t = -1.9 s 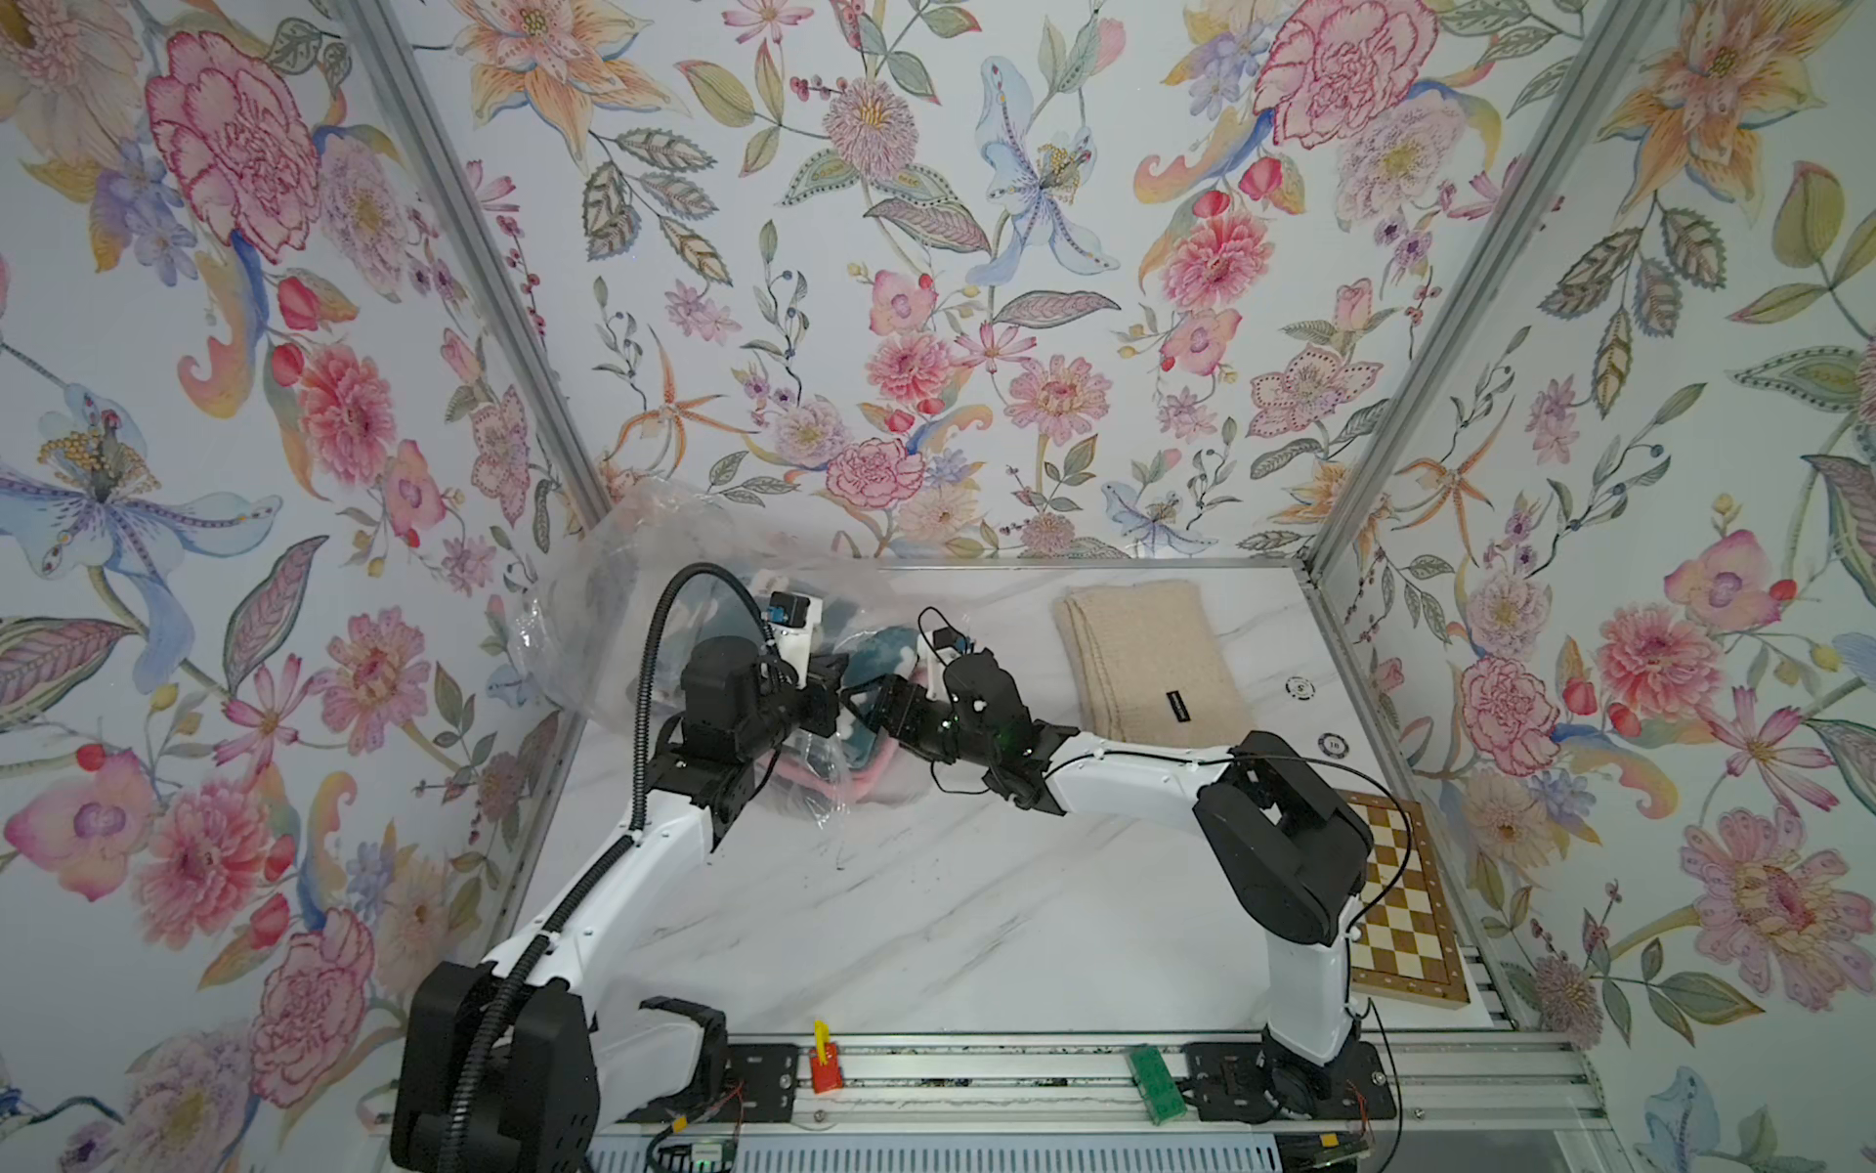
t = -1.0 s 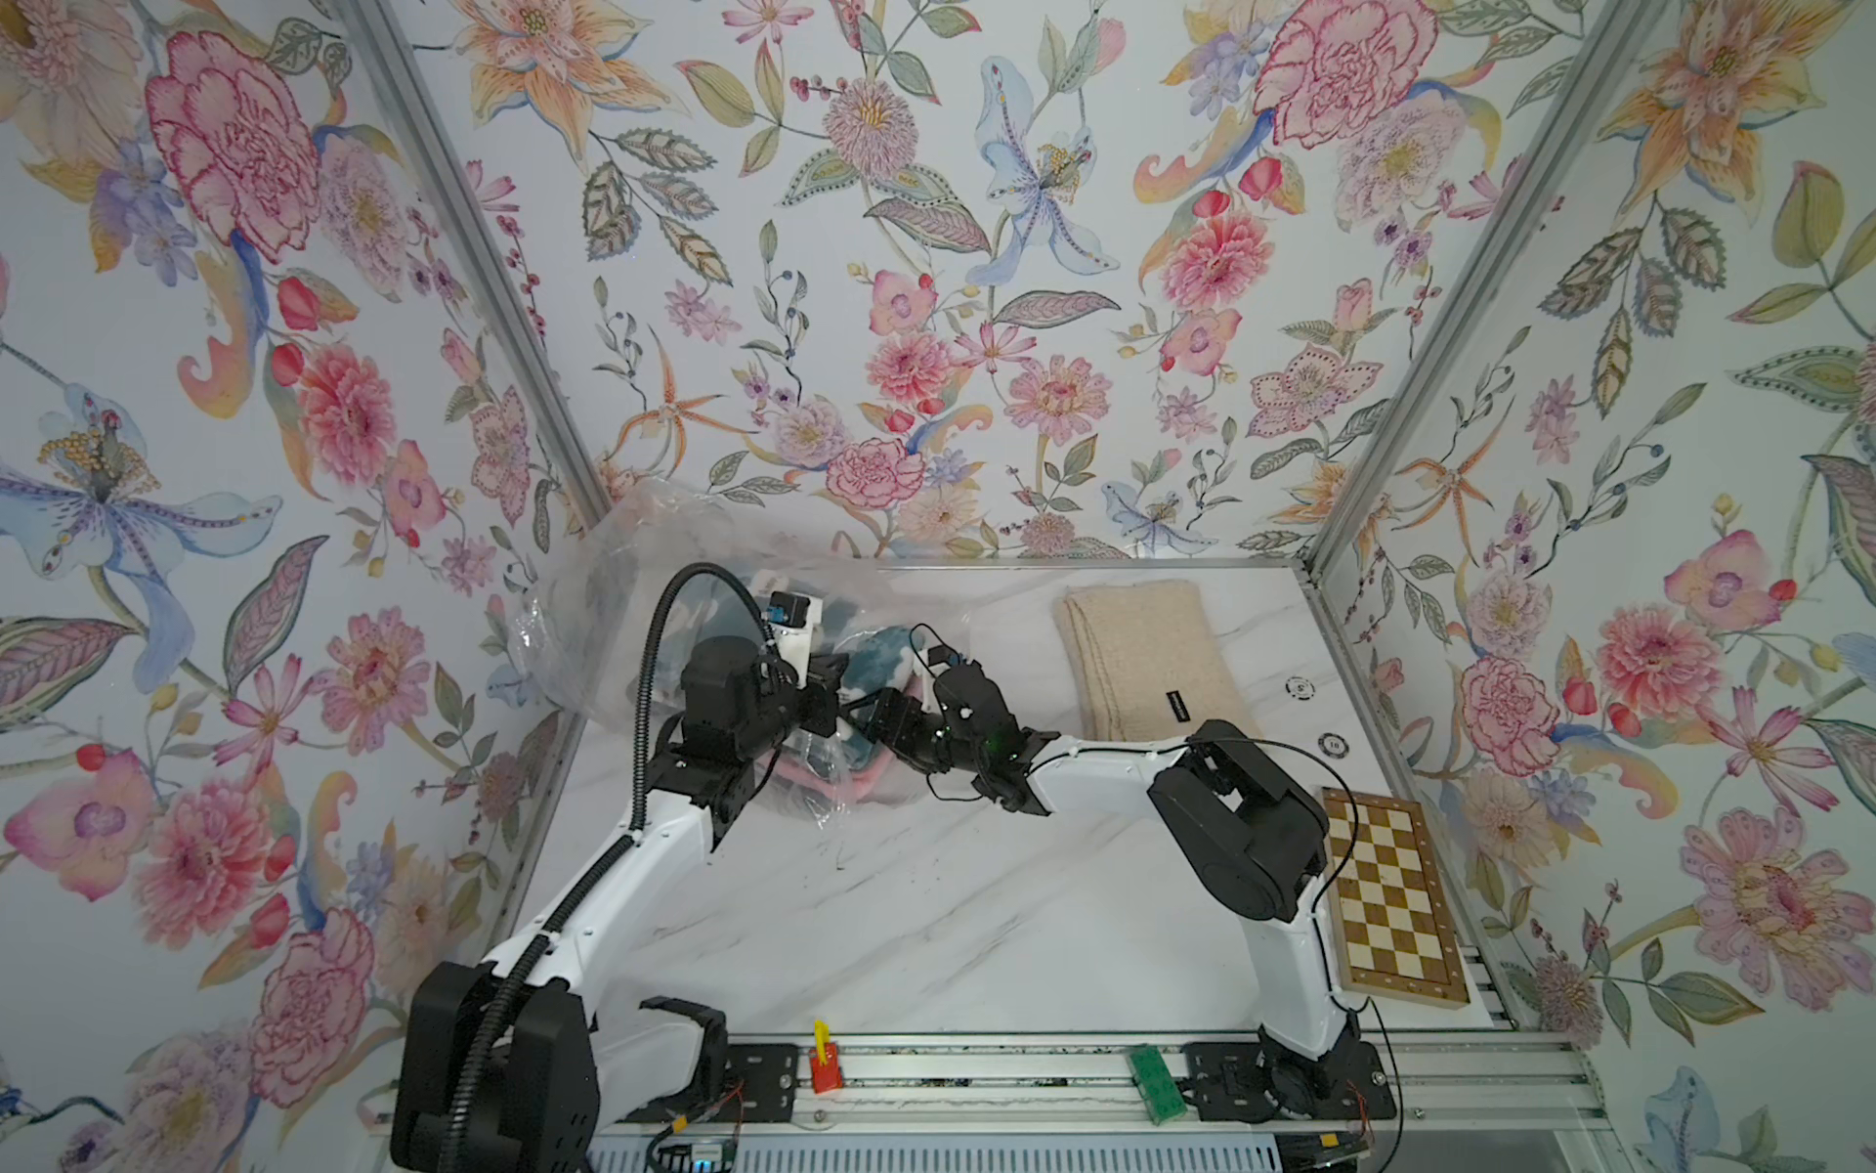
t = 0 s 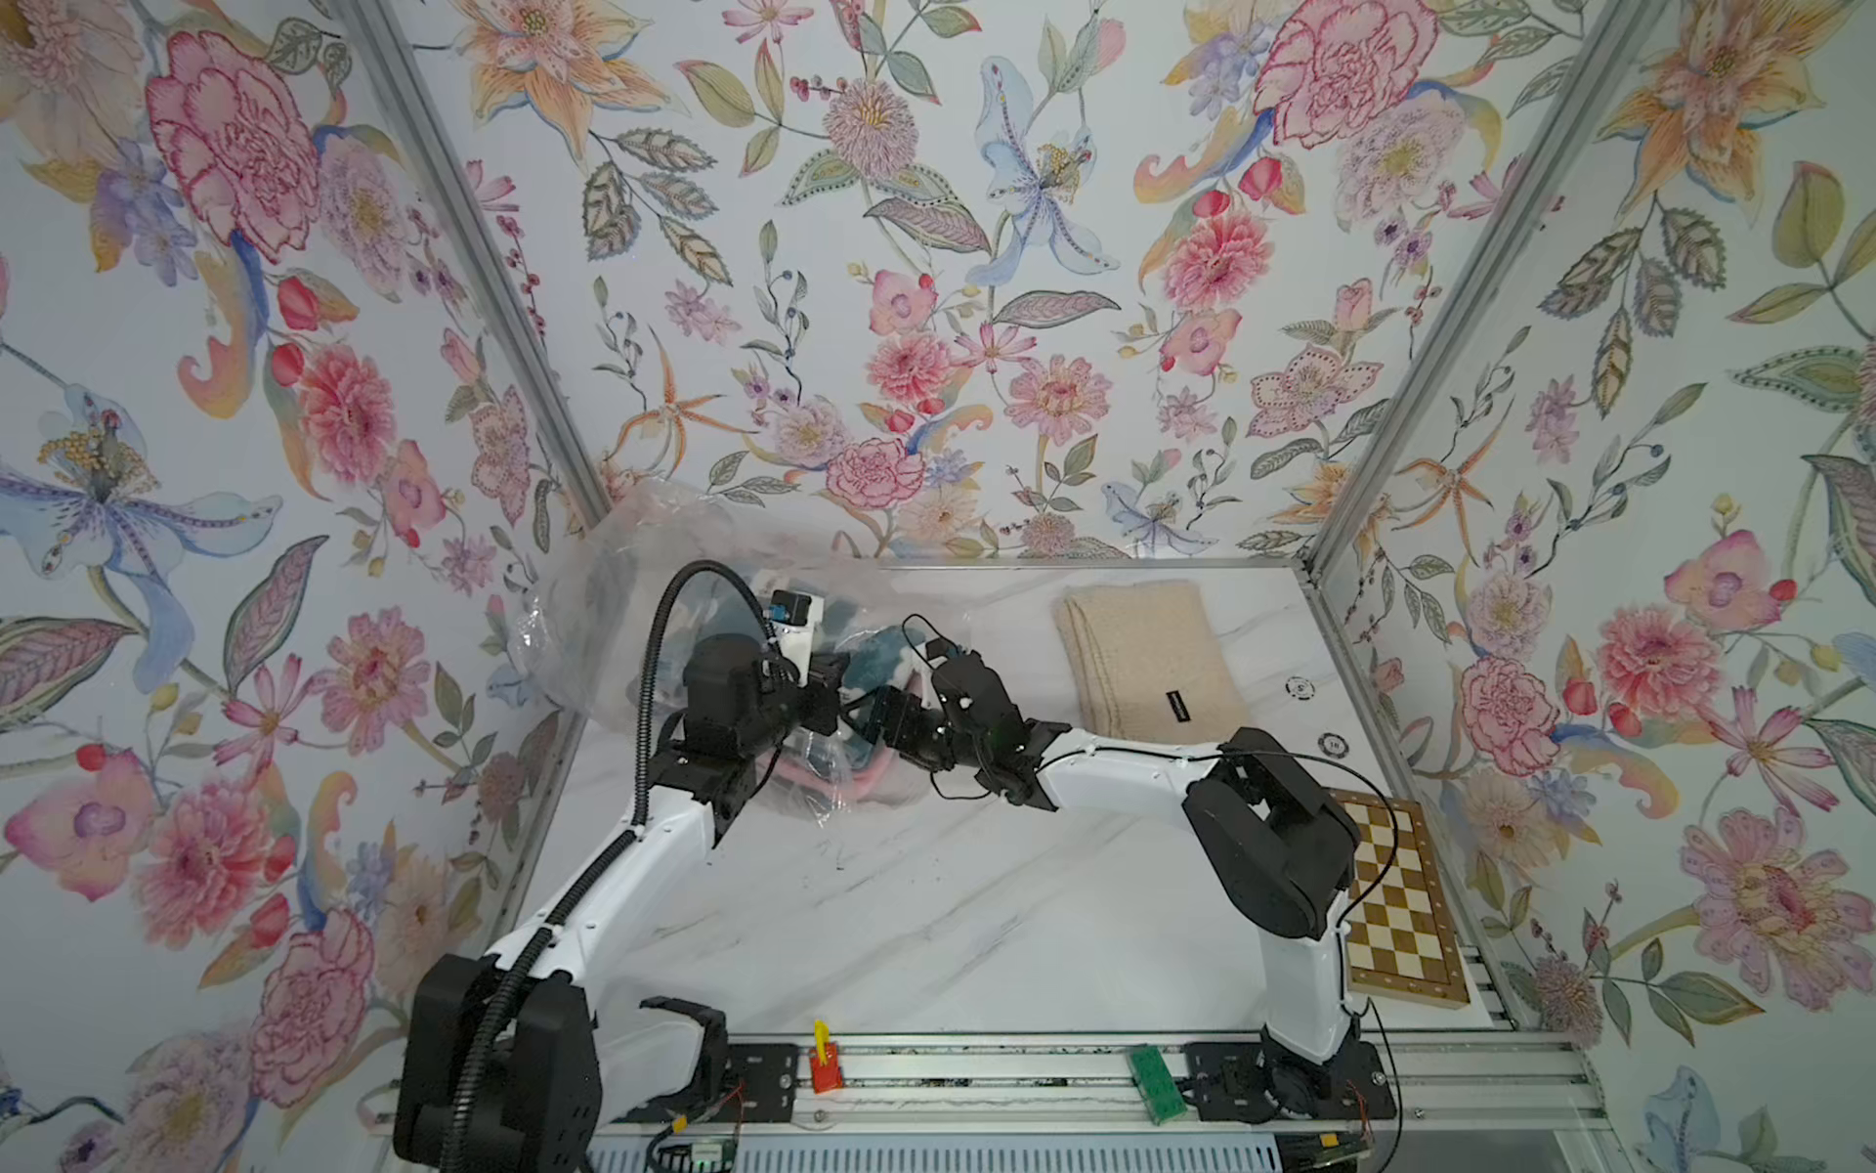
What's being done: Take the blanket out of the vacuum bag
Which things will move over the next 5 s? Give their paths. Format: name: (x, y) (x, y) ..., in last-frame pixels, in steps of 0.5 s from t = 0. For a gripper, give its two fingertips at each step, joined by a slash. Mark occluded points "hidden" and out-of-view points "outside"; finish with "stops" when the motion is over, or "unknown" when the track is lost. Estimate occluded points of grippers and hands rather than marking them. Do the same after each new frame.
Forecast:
robot's right gripper: (842, 712)/(884, 733) (839, 707)/(881, 729) (831, 699)/(872, 720) (831, 712)/(872, 734) (830, 707)/(864, 725) (830, 705)/(866, 722) (821, 690)/(860, 706) (822, 689)/(865, 703) (816, 680)/(859, 695) (823, 686)/(835, 690) (849, 691)/(852, 692)

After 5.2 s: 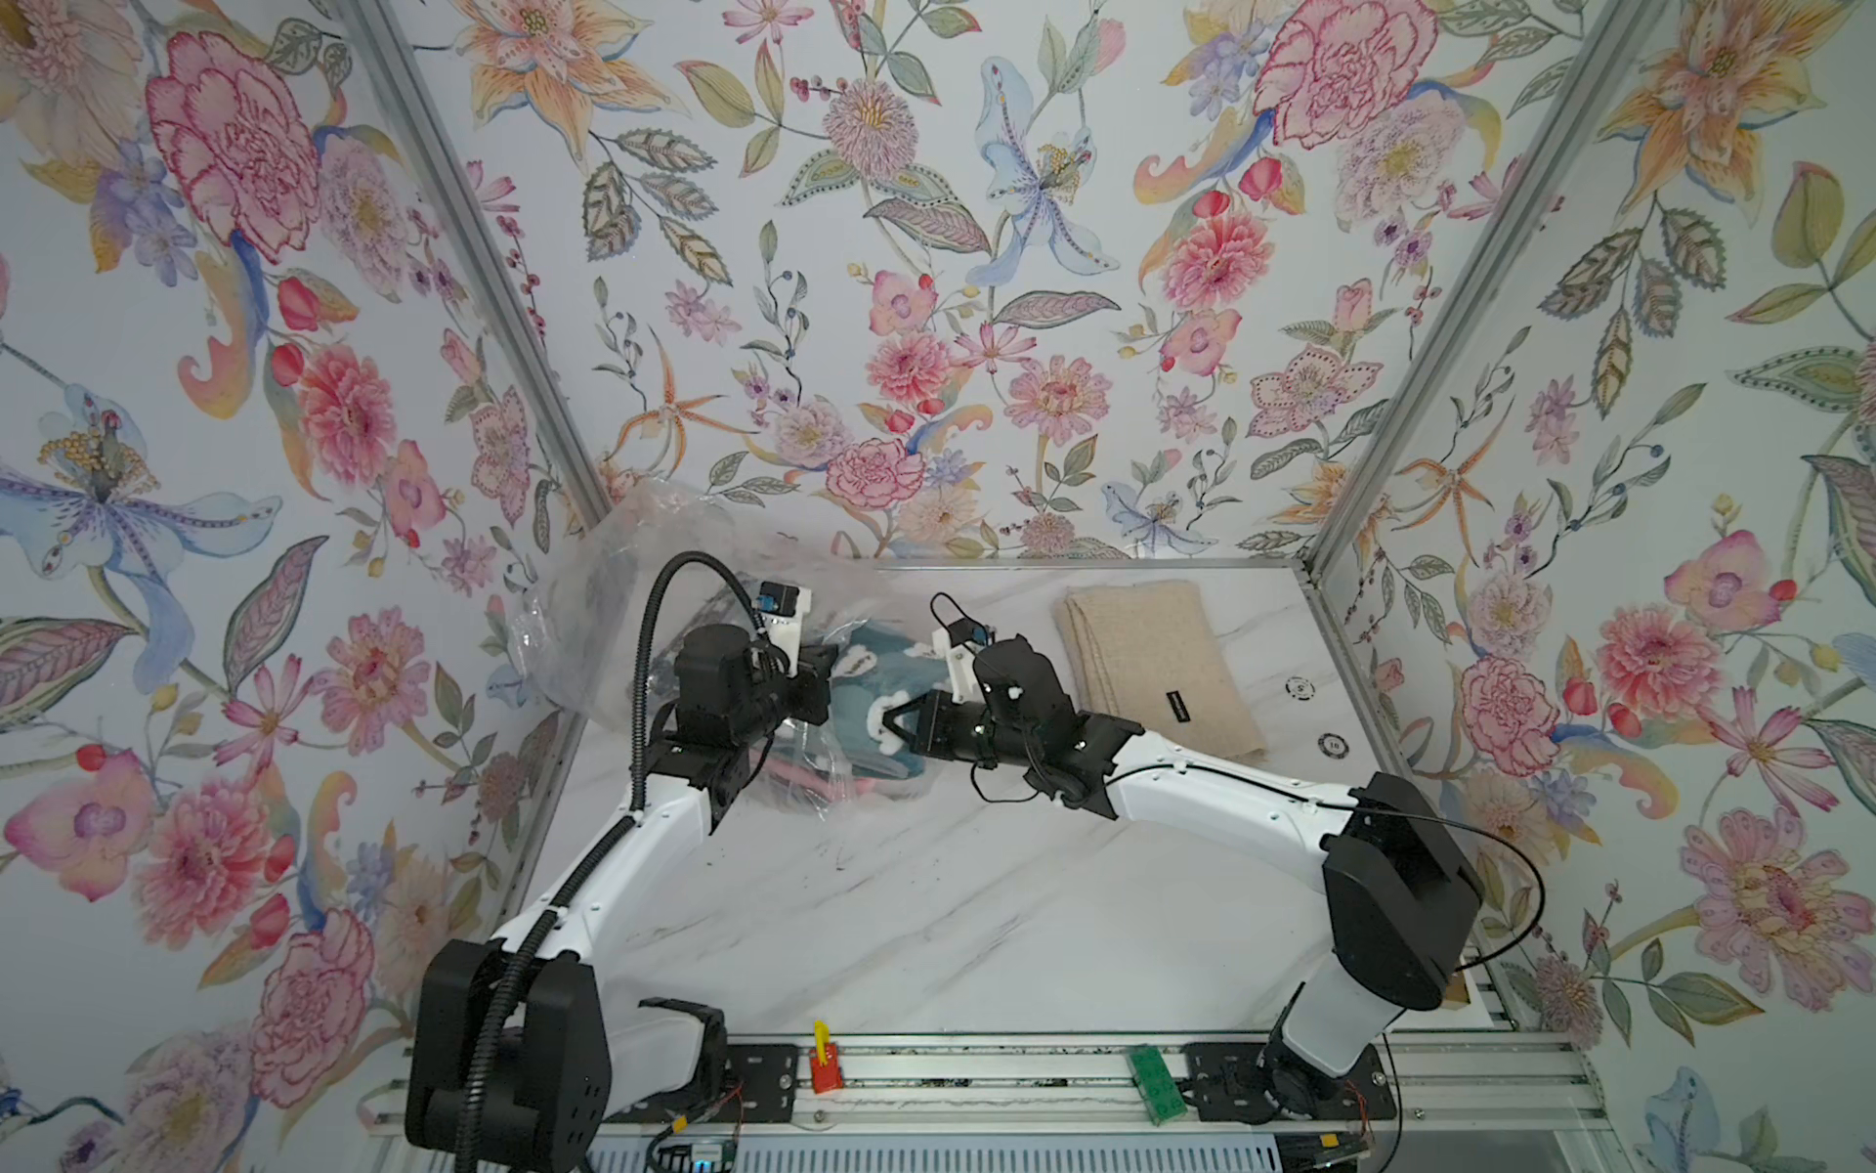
teal cloud-print blanket: (862, 698) (882, 707) (876, 710) (905, 713) (957, 723) (1056, 679) (1114, 589) (1120, 540) (1099, 510) (1123, 543) (1129, 563)
robot's right gripper: (886, 720)/(889, 720) (889, 735)/(921, 745) (878, 752)/(884, 755) (912, 738)/(914, 739) (990, 713)/(992, 715) (1111, 624)/(1113, 626) (1176, 497)/(1178, 500) (1155, 455)/(1157, 457) (1140, 437)/(1141, 440) (1153, 481)/(1155, 484) (1170, 534)/(1172, 536)

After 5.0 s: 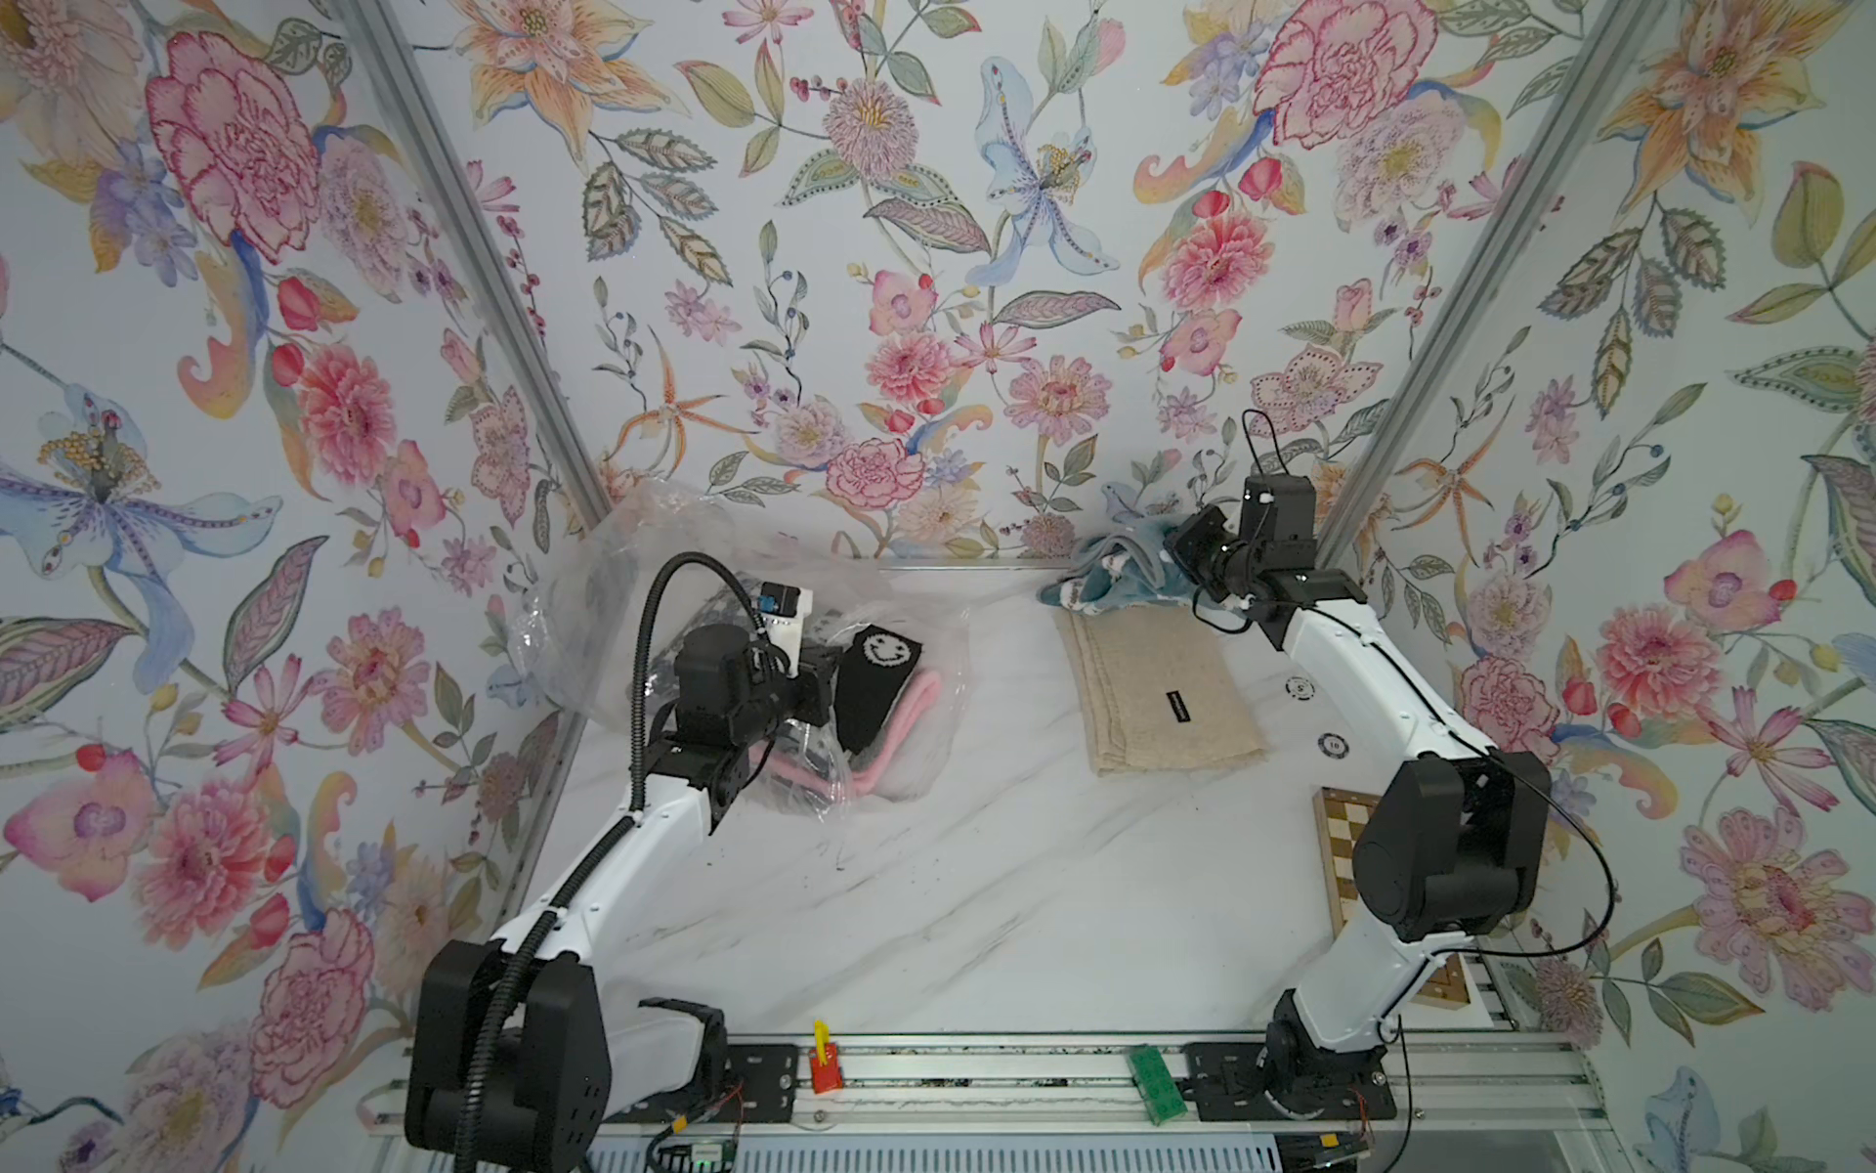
teal cloud-print blanket: (1129, 563) (1126, 616) (1127, 628) (1130, 637) (1137, 641) stops
robot's right gripper: (1170, 534)/(1172, 536) (1162, 608)/(1165, 613) (1152, 646)/(1157, 653) (1145, 681)/(1155, 693) (1123, 711)/(1168, 749) (1081, 688)/(1150, 674) (1103, 728)/(1138, 698) (1108, 730)/(1141, 703) (1114, 731)/(1133, 715) (1136, 712)/(1138, 711) (1115, 697)/(1117, 697)

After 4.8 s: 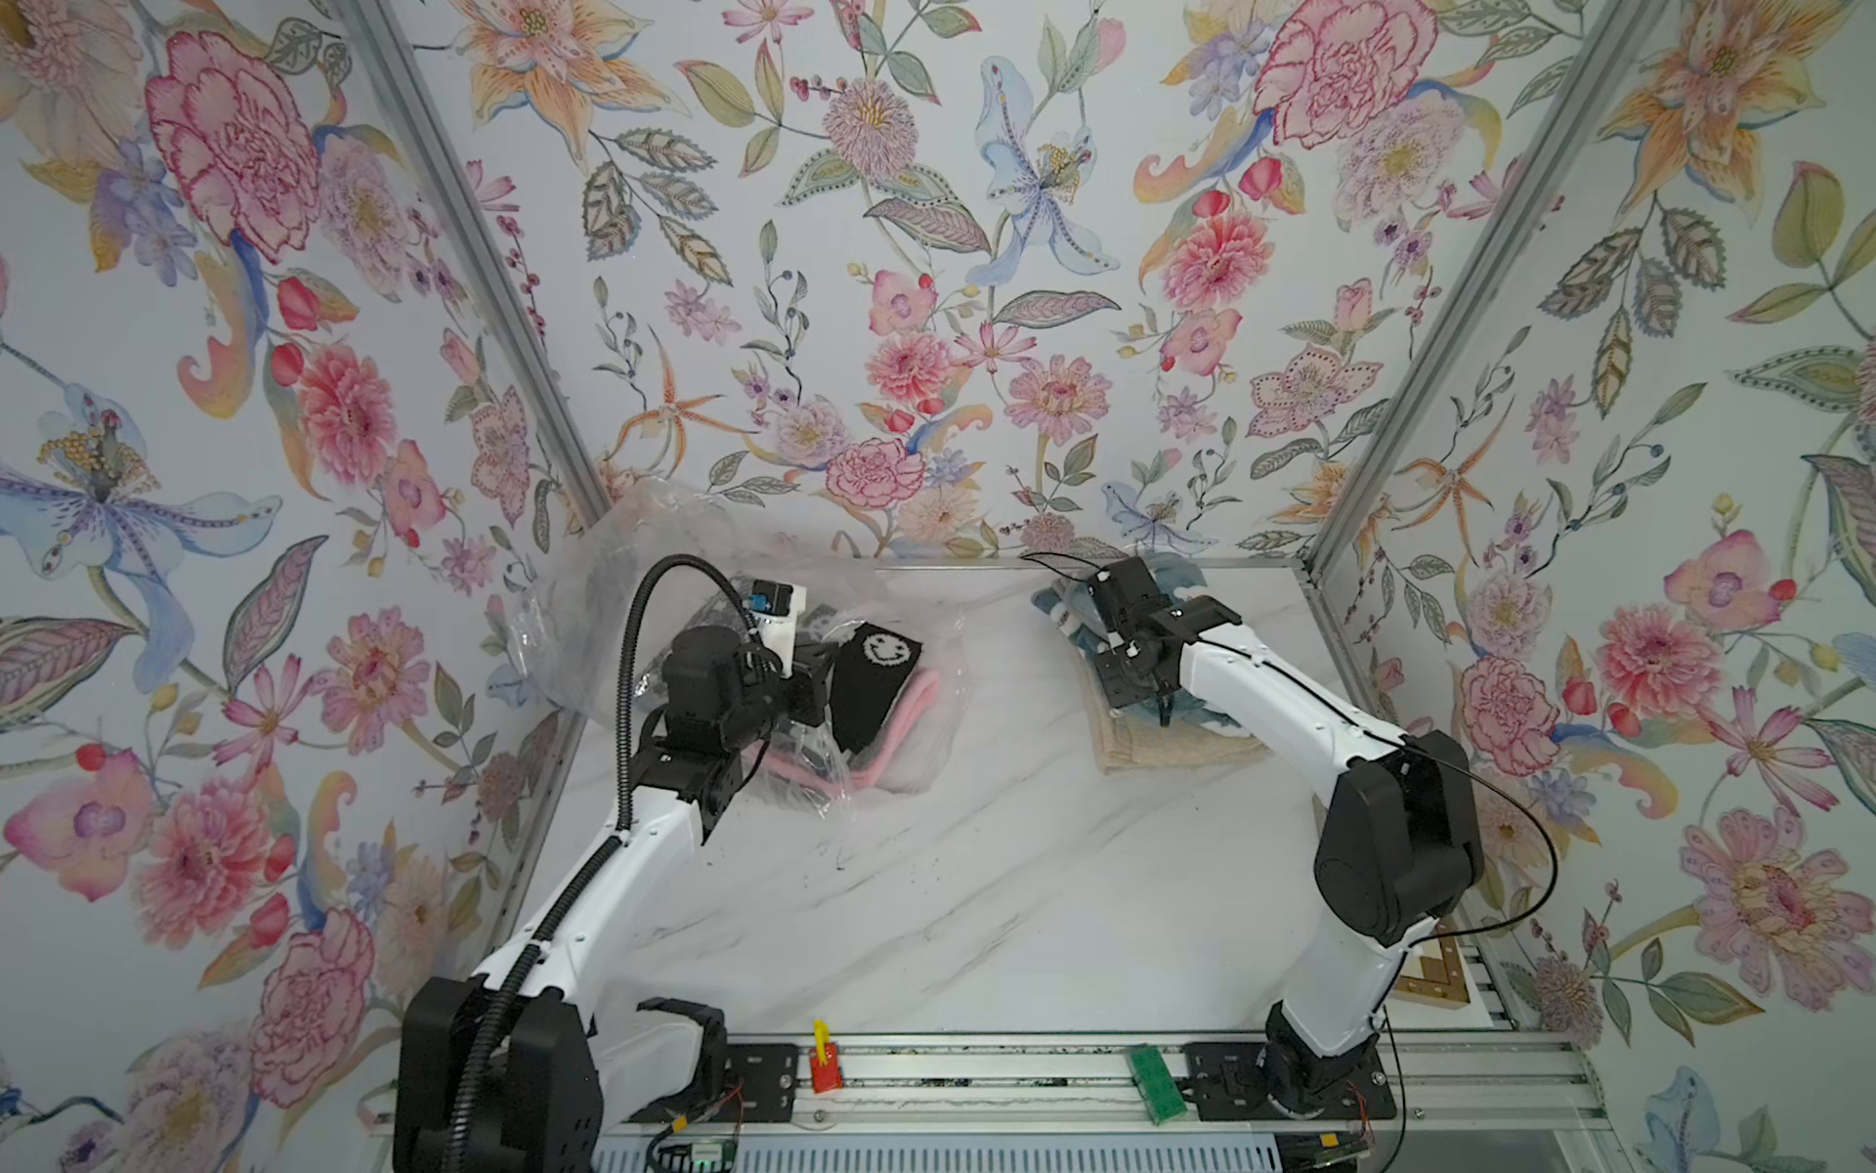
robot's right gripper: (1135, 679)/(1138, 678) (1090, 745)/(1127, 735) (1180, 688)/(1245, 707) (1221, 731)/(1248, 772) (1233, 742)/(1239, 753) (1236, 692)/(1237, 693) (1250, 691)/(1254, 692) (1232, 743)/(1275, 751) (1094, 638)/(1161, 637) (1089, 649)/(1153, 654) (1103, 652)/(1172, 662)

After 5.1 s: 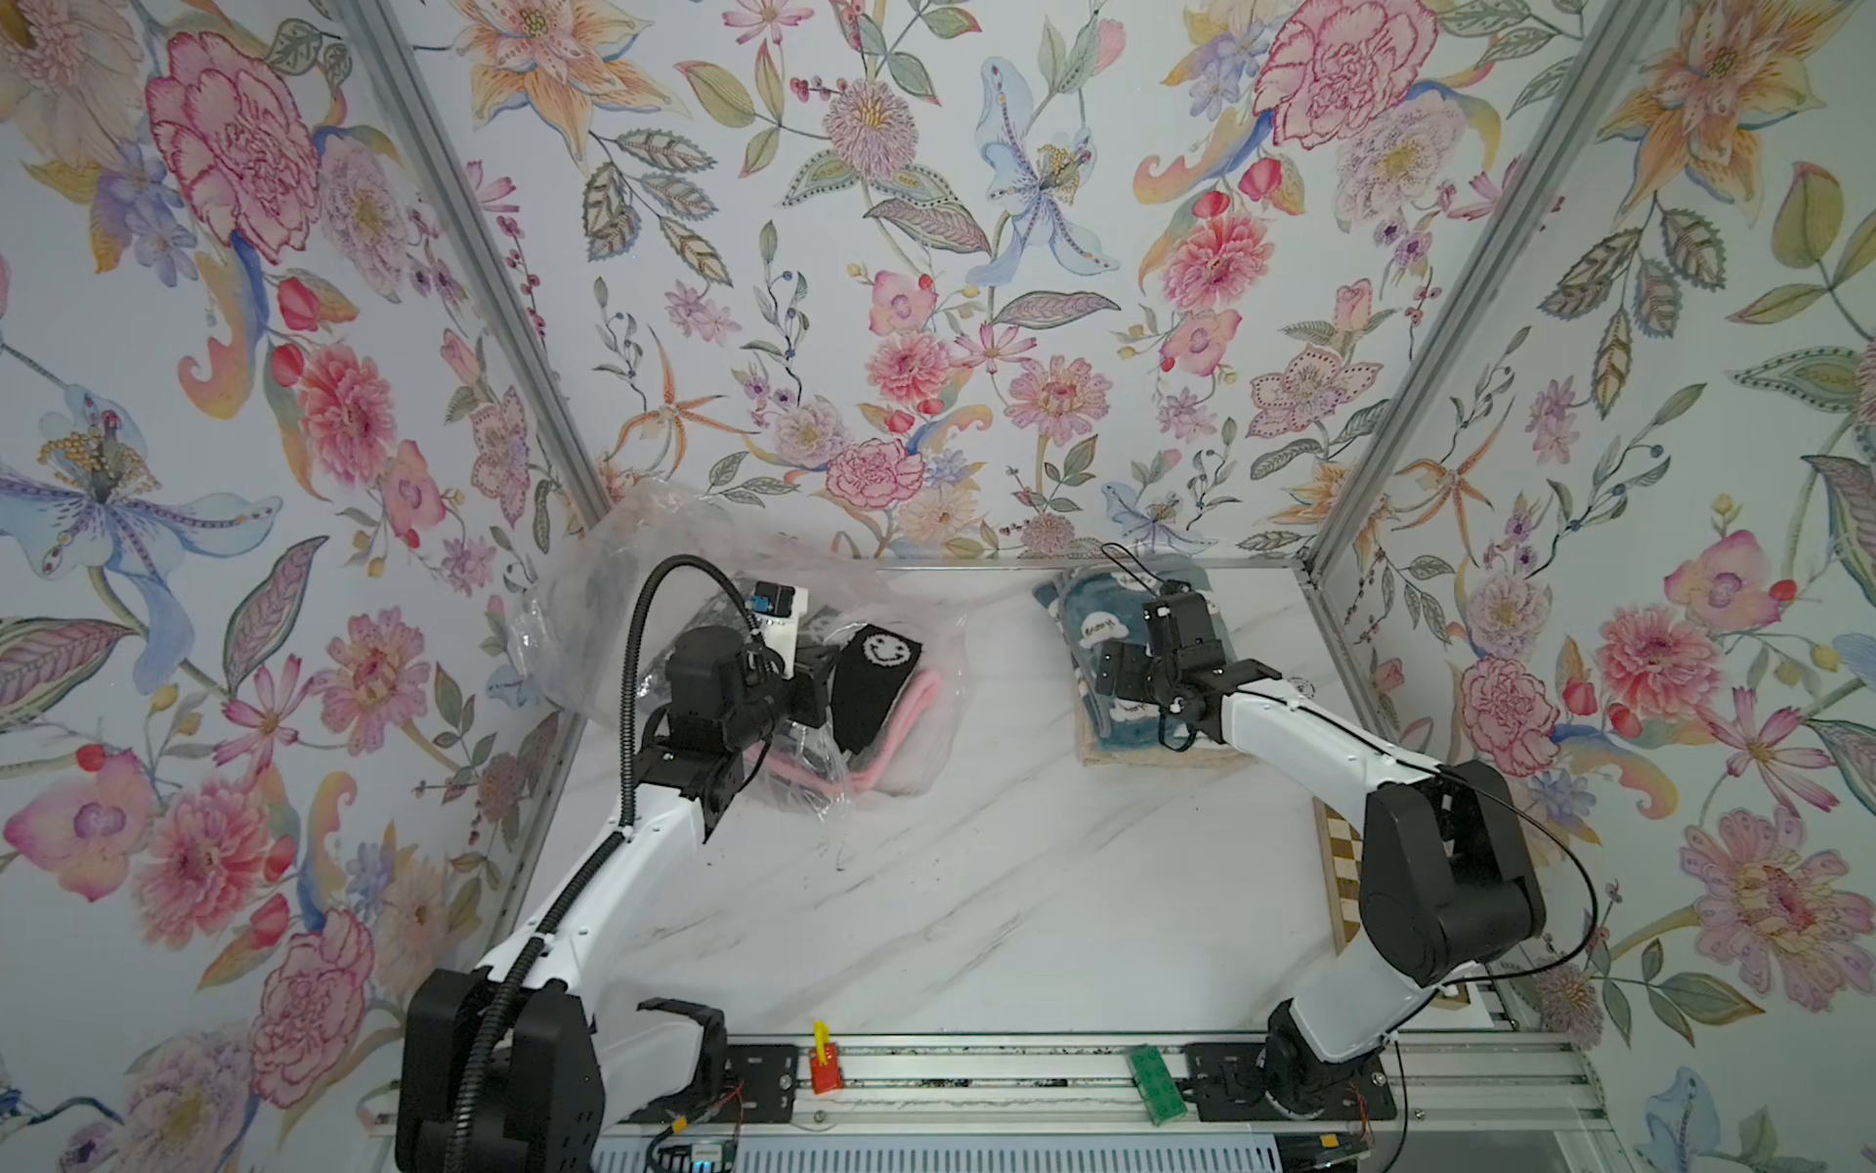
robot's right gripper: (1106, 665)/(1176, 676) (1090, 725)/(1140, 731) (1085, 691)/(1157, 701) (962, 763)/(1017, 770) (868, 694)/(913, 716) (861, 659)/(896, 684) (850, 676)/(888, 701) (846, 661)/(879, 683) (840, 657)/(844, 659) (856, 682)/(892, 697) (877, 645)/(917, 662)

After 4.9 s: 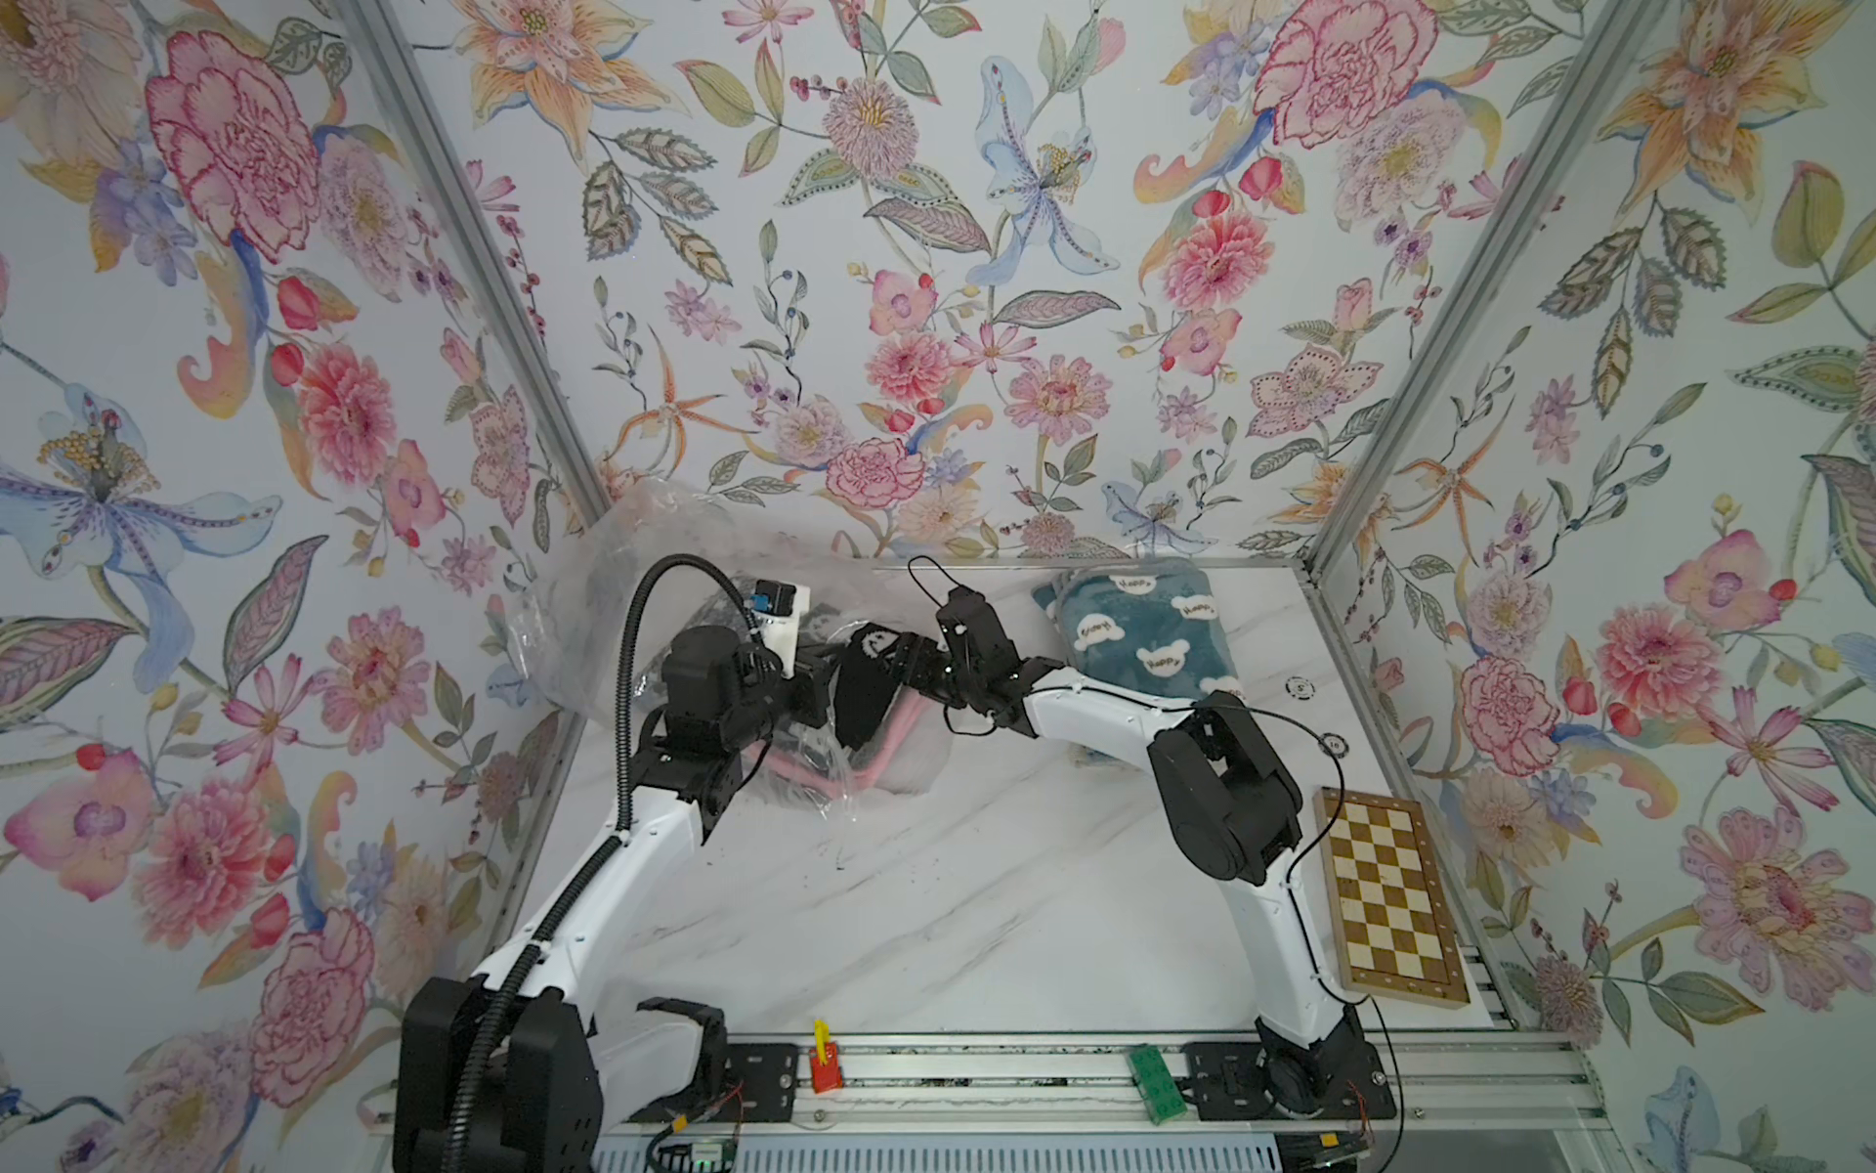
black smiley-print blanket: (838, 680) (838, 680) (838, 680) (838, 680) (838, 680) (839, 681) (841, 683) (843, 685) (869, 691) (886, 696) (888, 698)
robot's right gripper: (878, 657)/(917, 674) (873, 644)/(915, 657) (877, 644)/(925, 650) (877, 641)/(923, 646) (872, 642)/(910, 644) (867, 649)/(889, 649) (863, 631)/(865, 631) (853, 628)/(856, 628) (943, 654)/(947, 656) (910, 667)/(963, 681) (911, 704)/(958, 717)

